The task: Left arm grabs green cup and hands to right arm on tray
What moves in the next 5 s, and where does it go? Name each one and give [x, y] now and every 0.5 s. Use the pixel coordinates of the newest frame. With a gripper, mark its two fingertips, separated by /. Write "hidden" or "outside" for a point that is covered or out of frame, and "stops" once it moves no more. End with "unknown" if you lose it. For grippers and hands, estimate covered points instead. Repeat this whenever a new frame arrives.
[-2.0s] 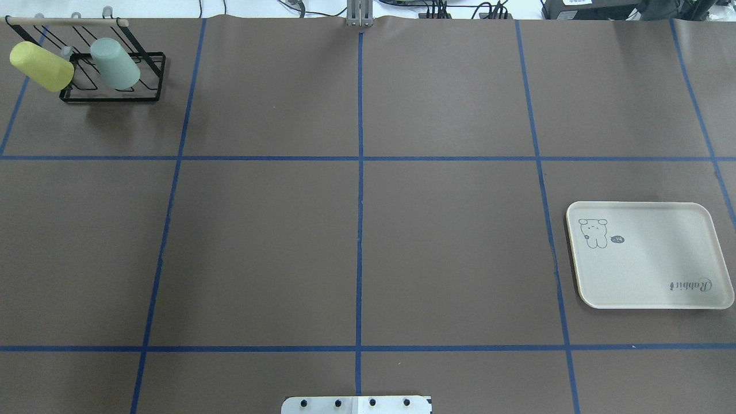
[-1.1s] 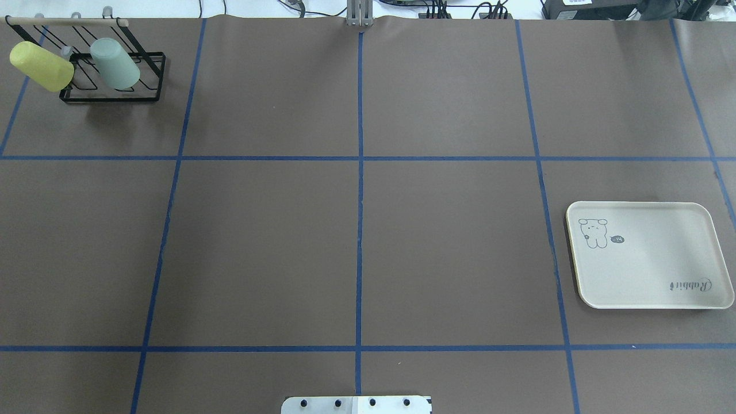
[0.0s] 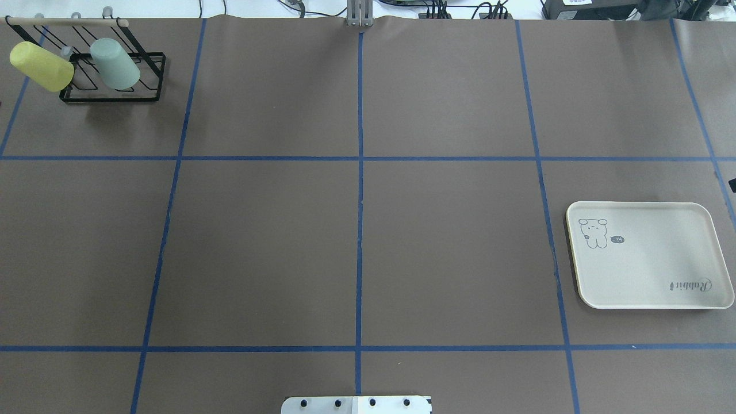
robot's left gripper: outside/[23, 105] [46, 64]/[97, 72] [72, 51]/[120, 58] [77, 51]/[123, 58] [82, 50]/[128, 56] [85, 52]/[128, 58] [92, 55]/[133, 61] [99, 56]/[137, 61] [97, 56]/[134, 62] [94, 54]/[129, 59] [96, 46]/[128, 50]
robot's right gripper: [730, 189]/outside [724, 189]/outside [718, 191]/outside [715, 192]/outside [715, 192]/outside [712, 194]/outside stops

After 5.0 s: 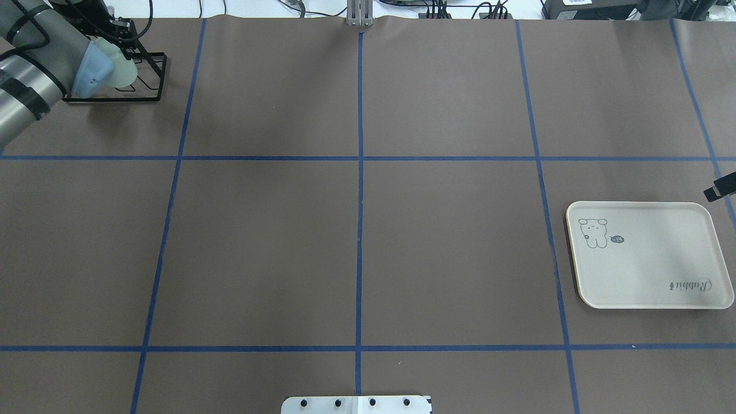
pale green cup: [112, 62] [124, 62] [137, 62] [173, 68] [244, 72] [284, 61] [271, 61] [248, 57] [236, 52] [250, 72] [262, 85]
robot's left gripper: [96, 45]/[128, 49] [75, 22]/[110, 24] [66, 31]/[107, 30] [156, 70]/[194, 55] [229, 74]/[258, 42] [263, 77]/[278, 30] [268, 84]/[270, 28] [231, 86]/[218, 26] [226, 89]/[214, 27] [240, 112]/[231, 48] [255, 125]/[247, 63]
robot's right gripper: [709, 198]/outside [706, 199]/outside [676, 184]/[716, 174] [601, 148]/[641, 141] [500, 136]/[541, 142] [449, 120]/[485, 144] [418, 112]/[448, 152] [371, 125]/[390, 178] [339, 109]/[355, 168] [323, 104]/[341, 165] [312, 103]/[331, 165]

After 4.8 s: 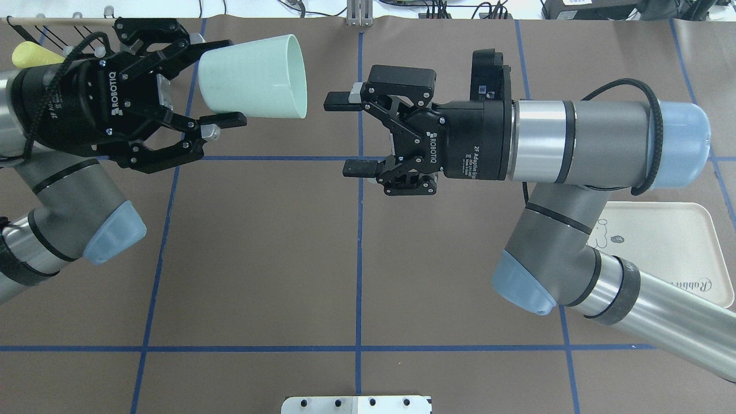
pale green cup: [254, 78] [268, 91] [273, 95] [280, 103] [286, 107] [311, 110] [393, 124] [501, 123] [553, 122] [640, 165] [653, 195]
robot's left gripper: [248, 120]/[240, 58] [259, 128]/[251, 66] [265, 134]/[259, 72] [272, 144]/[265, 82] [264, 162]/[256, 76] [242, 172]/[235, 88] [219, 178]/[207, 96] [218, 164]/[216, 96] [216, 155]/[224, 94] [218, 149]/[228, 90] [220, 148]/[229, 89]
robot's right gripper: [317, 104]/[336, 165] [307, 104]/[326, 165] [293, 117]/[306, 154] [291, 129]/[296, 143] [294, 135]/[295, 137] [315, 137]/[316, 140] [393, 147]/[394, 150] [510, 139]/[511, 141] [602, 144]/[603, 146] [655, 174]/[657, 174] [675, 213]/[677, 213]

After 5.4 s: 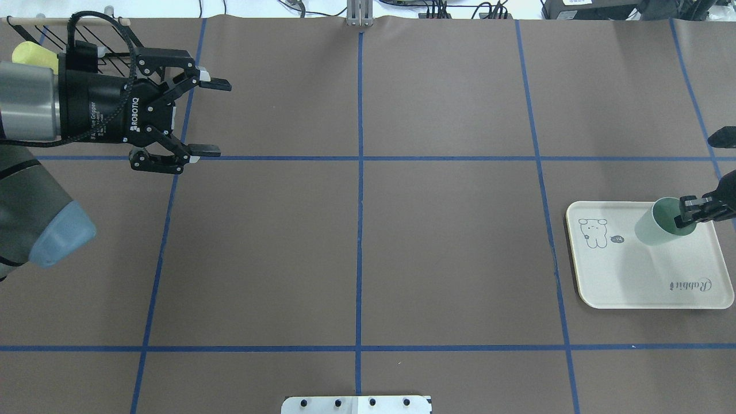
robot's left gripper: [220, 148]/[229, 89] [220, 148]/[229, 89] [220, 148]/[229, 89] [220, 148]/[229, 89] [212, 145]/[224, 91] [126, 132]/[151, 98] outside/[12, 118] outside outside outside outside
robot's right gripper: [678, 224]/[680, 224] [679, 228]/[681, 228] [675, 232]/[677, 233] [664, 228]/[691, 228] [690, 200]/[735, 201] [728, 176]/outside [729, 162]/outside [730, 167]/outside outside outside outside

